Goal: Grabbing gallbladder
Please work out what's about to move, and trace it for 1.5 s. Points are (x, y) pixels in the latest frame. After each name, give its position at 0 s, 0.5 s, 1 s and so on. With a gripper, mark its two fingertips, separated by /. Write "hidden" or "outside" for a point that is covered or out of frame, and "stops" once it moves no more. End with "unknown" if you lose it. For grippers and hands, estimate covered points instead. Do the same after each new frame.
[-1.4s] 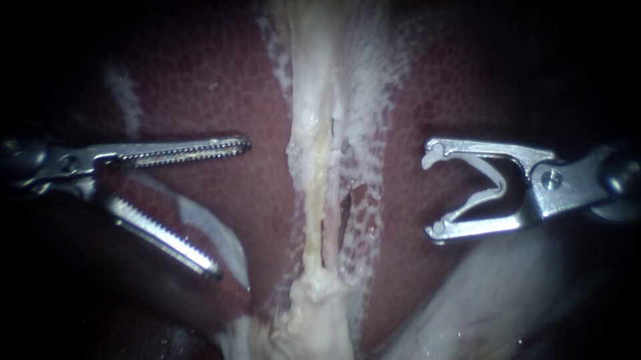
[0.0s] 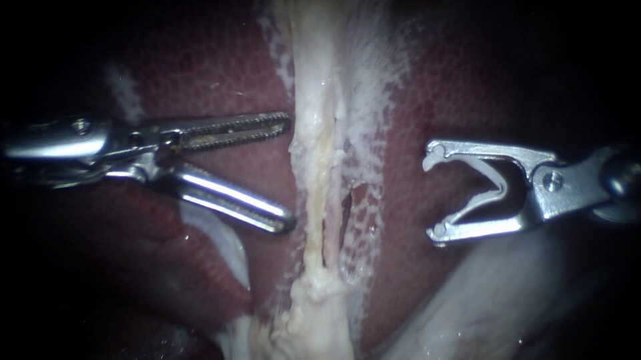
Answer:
left gripper: (289, 121)/(292, 226) (314, 138)/(317, 197) (311, 141)/(314, 152) (311, 141)/(314, 153)

